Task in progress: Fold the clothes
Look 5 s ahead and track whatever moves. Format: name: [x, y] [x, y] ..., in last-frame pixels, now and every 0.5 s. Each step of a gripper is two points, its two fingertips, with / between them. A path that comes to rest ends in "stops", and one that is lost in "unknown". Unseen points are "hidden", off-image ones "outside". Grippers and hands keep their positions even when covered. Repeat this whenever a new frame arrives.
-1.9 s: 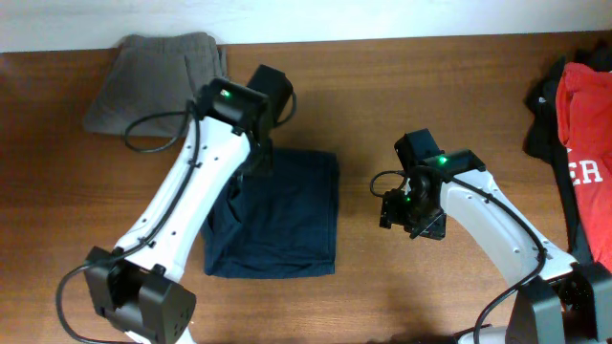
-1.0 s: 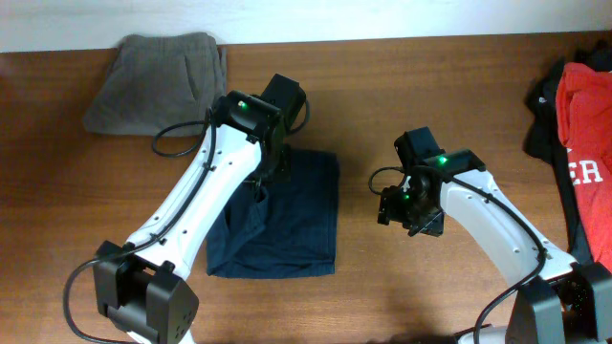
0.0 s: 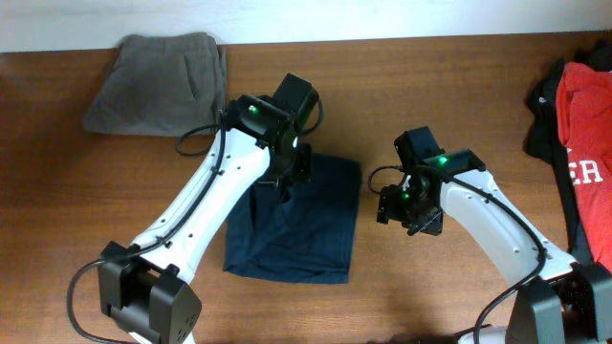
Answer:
navy blue shorts: [295, 218] [299, 217] [303, 217] [305, 217] [305, 217] [305, 217] [305, 217] [305, 217] [311, 218] [321, 220] [338, 223]
robot's left gripper: [291, 179]/[291, 179] [288, 183]/[337, 188] [228, 166]/[277, 161] [207, 168]/[256, 159] [203, 170]/[252, 161] stops
robot's right gripper: [381, 219]/[413, 227] [375, 217]/[417, 227] [354, 209]/[392, 218] [323, 219]/[357, 223] [320, 220]/[349, 224] [316, 221]/[344, 225] [318, 222]/[347, 226] [321, 222]/[338, 224] [332, 224]/[333, 224] [340, 205]/[340, 205] [368, 208]/[368, 209]

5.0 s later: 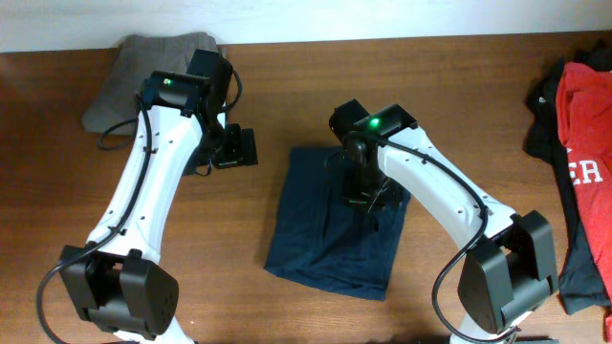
navy blue shorts: [338, 223] [358, 230] [377, 241] [382, 247] [391, 259] [393, 261] [393, 261] [393, 261] [388, 257] [379, 250] [335, 235]
robot's right gripper: [368, 208]/[368, 209] [389, 213]/[390, 213] [415, 226]/[415, 226] [415, 227]/[415, 227] [435, 253]/[437, 254] [429, 273]/[435, 278] [406, 252]/[420, 261] [402, 234]/[403, 234] [392, 226]/[392, 226] [359, 211]/[359, 211] [298, 212]/[299, 212]

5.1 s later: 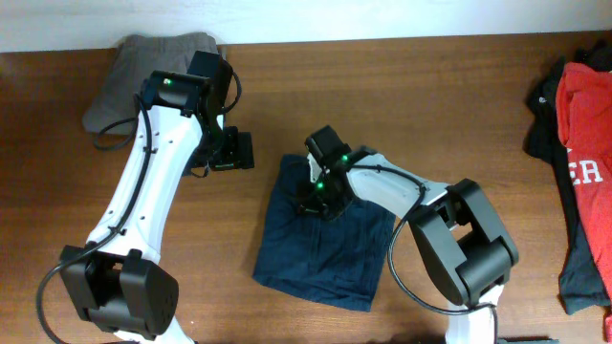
robot's left gripper: [193, 173]/[244, 167] [193, 173]/[244, 167] [193, 172]/[244, 167] [193, 173]/[244, 167] [193, 172]/[244, 167] [193, 170]/[244, 164] [171, 170]/[222, 160] [165, 172]/[216, 161] stops
robot's right gripper: [298, 213]/[298, 213] [336, 162]/[346, 162] [365, 182]/[365, 182] [366, 192]/[369, 192] [395, 190]/[395, 190] [345, 197]/[345, 197] [300, 247]/[300, 247] [287, 269]/[289, 268] [303, 251]/[303, 251] [345, 175]/[349, 175] [352, 183]/[356, 183]

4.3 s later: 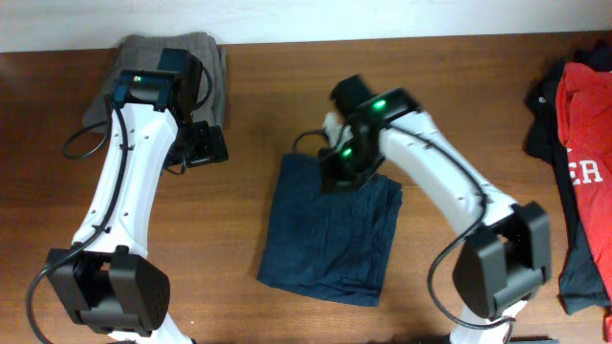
navy blue shorts: [329, 229] [330, 229] [331, 229] [332, 228] [332, 228] [332, 228] [332, 228] [336, 228] [342, 227] [335, 172] [286, 106]
robot's left gripper: [164, 173]/[215, 162] [164, 173]/[215, 162] [164, 174]/[215, 162] [177, 167]/[227, 158] [224, 187]/[265, 184] [256, 219]/[289, 214] [270, 224]/[301, 223] [284, 221]/[313, 222] [302, 216]/[302, 216] [299, 161]/[300, 161] [256, 105]/[257, 105]
robot's right gripper: [324, 189]/[328, 189] [347, 180]/[351, 181] [369, 178]/[369, 178] [369, 136]/[395, 142] [369, 118]/[415, 127] [400, 136]/[452, 137] [397, 146]/[449, 150] [397, 148]/[448, 151] [397, 148]/[449, 151] [396, 152]/[448, 155] [396, 173]/[447, 178]

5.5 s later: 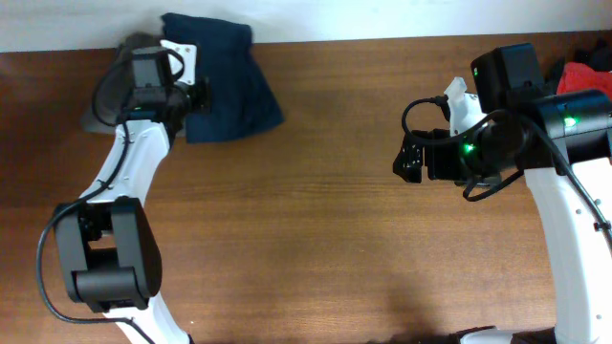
navy blue shorts: [222, 81] [199, 71] [176, 61] [167, 65] [166, 70] stops
robot's left gripper: [204, 82]/[205, 82] [184, 63]/[185, 63] [142, 44]/[143, 44] [133, 63]/[136, 63] [110, 64]/[126, 64] [71, 73]/[119, 69] [98, 64]/[146, 65] [134, 103]/[142, 102] [146, 65]/[146, 65] [126, 94]/[126, 94] [90, 97]/[90, 97]

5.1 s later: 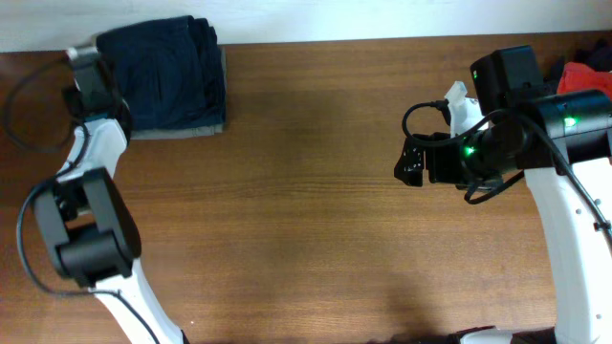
robot's left gripper: [80, 78]/[80, 78] [98, 46]/[98, 46] [134, 77]/[134, 77] [114, 37]/[114, 37] [134, 6]/[134, 6] [169, 60]/[169, 60] [141, 10]/[161, 8] [142, 61]/[198, 62] [159, 138]/[226, 154] [175, 235]/[232, 252] [188, 252]/[239, 269]
robot's right gripper: [396, 174]/[448, 179] [397, 174]/[448, 179] [396, 174]/[448, 179] [396, 178]/[447, 182] [396, 183]/[447, 187] [396, 183]/[447, 187] [396, 183]/[447, 187] [386, 184]/[435, 190] [419, 237]/[469, 227] [443, 301]/[493, 277] [438, 305]/[489, 288]

